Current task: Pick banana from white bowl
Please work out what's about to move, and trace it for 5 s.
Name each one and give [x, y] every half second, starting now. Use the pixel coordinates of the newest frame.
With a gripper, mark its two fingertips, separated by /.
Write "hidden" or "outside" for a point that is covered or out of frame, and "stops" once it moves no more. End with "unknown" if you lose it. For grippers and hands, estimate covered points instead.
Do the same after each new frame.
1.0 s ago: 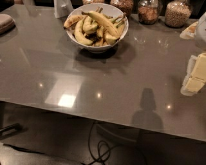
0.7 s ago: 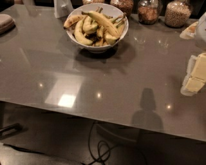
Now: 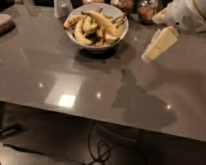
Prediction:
robot gripper: [145, 59]/[154, 20] [132, 45]/[142, 14] [126, 42]/[137, 8] [117, 36]/[128, 3] [109, 28]/[118, 2] [100, 21]/[107, 2] [95, 18]/[102, 2] [99, 21]/[105, 6] [100, 24]/[107, 10] [102, 26]/[109, 13] [101, 30]/[111, 16]

